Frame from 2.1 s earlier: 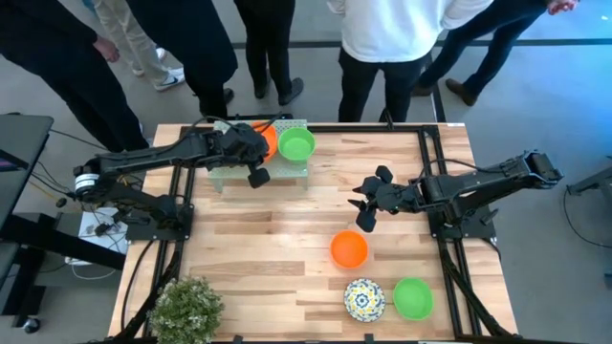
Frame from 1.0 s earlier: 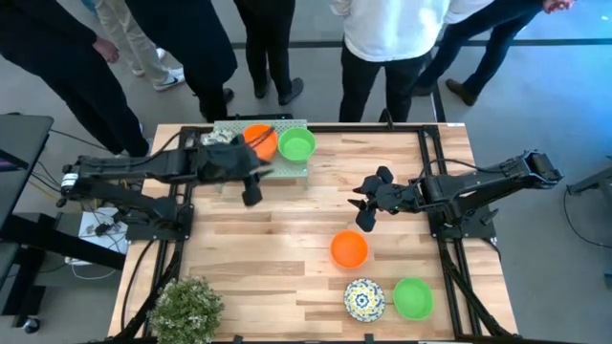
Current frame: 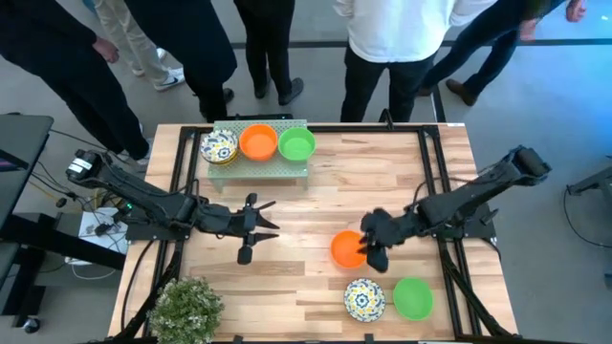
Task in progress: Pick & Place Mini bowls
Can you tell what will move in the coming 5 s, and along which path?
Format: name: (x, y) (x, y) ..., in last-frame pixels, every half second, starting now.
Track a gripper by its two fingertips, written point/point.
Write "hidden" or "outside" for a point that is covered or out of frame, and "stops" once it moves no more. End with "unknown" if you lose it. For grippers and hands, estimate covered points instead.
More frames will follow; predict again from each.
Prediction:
blue and yellow patterned bowl: (364, 300) (364, 300) (365, 299) (358, 286) (342, 264) (330, 244) (328, 237) (322, 235) (317, 234) (315, 233) (301, 235)
robot's left gripper: (279, 229)/(278, 235) (280, 229)/(279, 235) (280, 229)/(279, 235) (281, 229)/(281, 235) (287, 242)/(285, 250) (311, 242)/(307, 253) (316, 236)/(312, 245) (314, 244)/(312, 246) (312, 251)/(312, 251) (311, 251)/(311, 251) (300, 258)/(300, 259)
robot's right gripper: (357, 251)/(358, 242) (374, 283)/(377, 275) (373, 287)/(376, 279) (367, 281)/(368, 280) (346, 252)/(346, 252) (339, 230)/(339, 230) (338, 226)/(339, 225) (328, 225)/(329, 223) (324, 226)/(325, 224) stops

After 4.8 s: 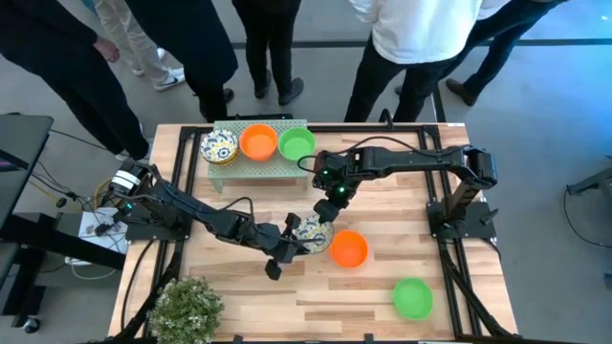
blue and yellow patterned bowl: (314, 233) (283, 237) (256, 196) (233, 165) (214, 139) (214, 140) (219, 142) stops
robot's left gripper: (308, 253)/(308, 253) (280, 257)/(280, 257) (260, 216)/(260, 216) (239, 177)/(239, 177) (221, 154)/(221, 155) (226, 152)/(227, 153) (232, 154)/(232, 155) (226, 151)/(227, 151) (229, 155)/(229, 155) (230, 153)/(231, 156) (240, 158)/(243, 164)
robot's right gripper: (320, 225)/(325, 219) (334, 233)/(337, 225) (347, 242)/(347, 234) (364, 231)/(364, 226) (349, 232)/(349, 228) (344, 226)/(344, 222) (343, 224)/(343, 220) (343, 225)/(344, 222) (345, 235)/(345, 231) stops

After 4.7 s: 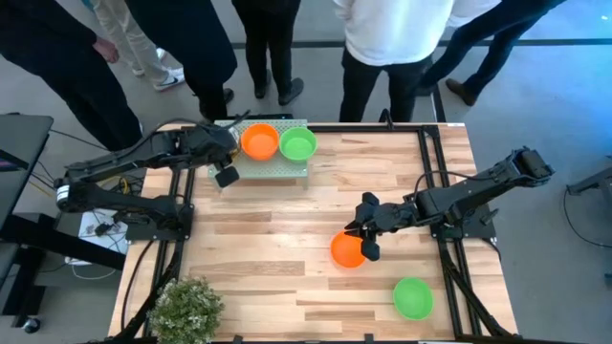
orange bowl: (349, 248) (349, 248) (349, 248) (349, 248) (347, 247) (336, 246) (315, 240) (313, 242) (310, 240) (305, 237) (292, 218)
robot's left gripper: (232, 149)/(234, 154) (257, 182)/(258, 189) (273, 234)/(272, 241) (271, 236)/(270, 243) (271, 237)/(270, 243) (271, 237)/(270, 243) (286, 244)/(283, 253) (304, 244)/(300, 255) (303, 248)/(301, 255) (300, 257)/(300, 258) (291, 240)/(291, 240)
robot's right gripper: (345, 234)/(345, 230) (342, 235)/(342, 230) (334, 261)/(333, 249) (347, 275)/(347, 263) (352, 268)/(352, 260) (342, 267)/(342, 266) (317, 258)/(317, 258) (318, 260)/(318, 260) (316, 254)/(316, 254) (311, 252)/(309, 247) (330, 229)/(328, 222)

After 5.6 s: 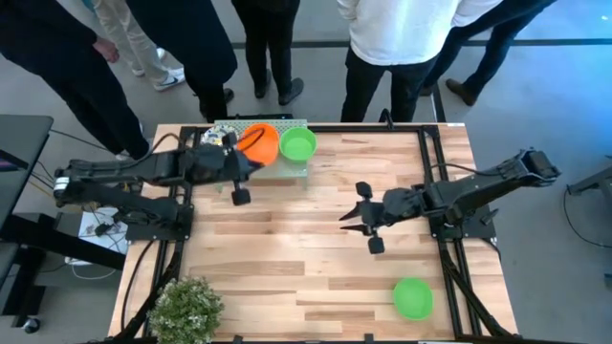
green bowl: (413, 298) (413, 298) (413, 298) (413, 298) (413, 298) (413, 298) (413, 298) (413, 298) (413, 298) (413, 298) (403, 289)
robot's left gripper: (264, 167)/(264, 167) (266, 146)/(266, 147) (268, 150)/(269, 151) (267, 147)/(268, 151) (274, 180)/(275, 186) (278, 238)/(277, 244) (278, 241)/(276, 247) (280, 234)/(279, 240) (284, 220)/(284, 226) stops
robot's right gripper: (340, 228)/(338, 221) (348, 210)/(347, 204) (348, 210)/(347, 203) (349, 219)/(348, 212) (343, 225)/(342, 218) (346, 237)/(344, 230) (345, 238)/(343, 232) (348, 261)/(344, 249) (380, 293)/(385, 283) (401, 317)/(409, 309) (395, 310)/(402, 302)

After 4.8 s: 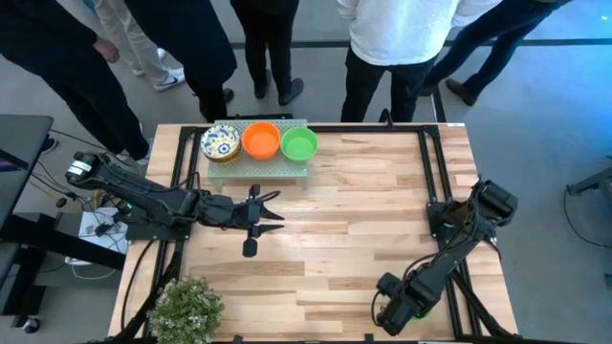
green bowl: (413, 298) (387, 275) (362, 252) (338, 219) (318, 171) (303, 133) (303, 135) (300, 141) stops
robot's left gripper: (284, 220)/(284, 226) (284, 220)/(284, 226) (284, 220)/(284, 226) (280, 230)/(279, 236) (273, 242)/(272, 248) (273, 242)/(272, 248) (273, 242)/(272, 248) (273, 242)/(272, 248) (273, 242)/(272, 248) (265, 233)/(264, 239) (252, 207)/(252, 214)
robot's right gripper: (399, 315)/(407, 307) (398, 306)/(401, 302) (374, 290)/(375, 289) (330, 236)/(330, 236) (306, 166)/(306, 166) (307, 153)/(307, 152) (306, 153)/(306, 153) (305, 156)/(305, 150) (296, 161)/(295, 151) (297, 163)/(296, 153) (347, 187)/(344, 177)

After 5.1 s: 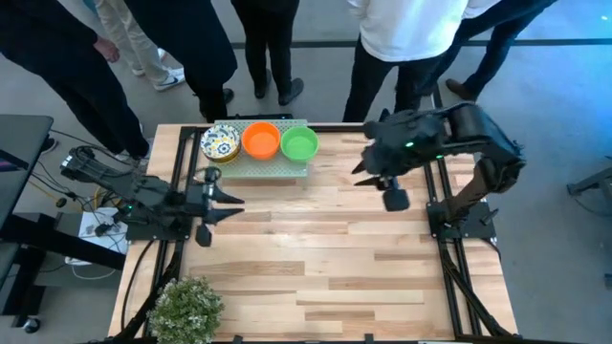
robot's left gripper: (246, 203)/(246, 210) (230, 192)/(230, 198) (232, 187)/(233, 192) (225, 190)/(225, 196) (226, 195)/(226, 200) (228, 196)/(228, 202) (231, 200)/(231, 205) (236, 204)/(236, 210) stops
robot's right gripper: (353, 185)/(351, 175) (374, 190)/(372, 181) (395, 192)/(395, 183) (397, 197)/(397, 189) (389, 201)/(388, 193) (384, 196)/(384, 188) stops

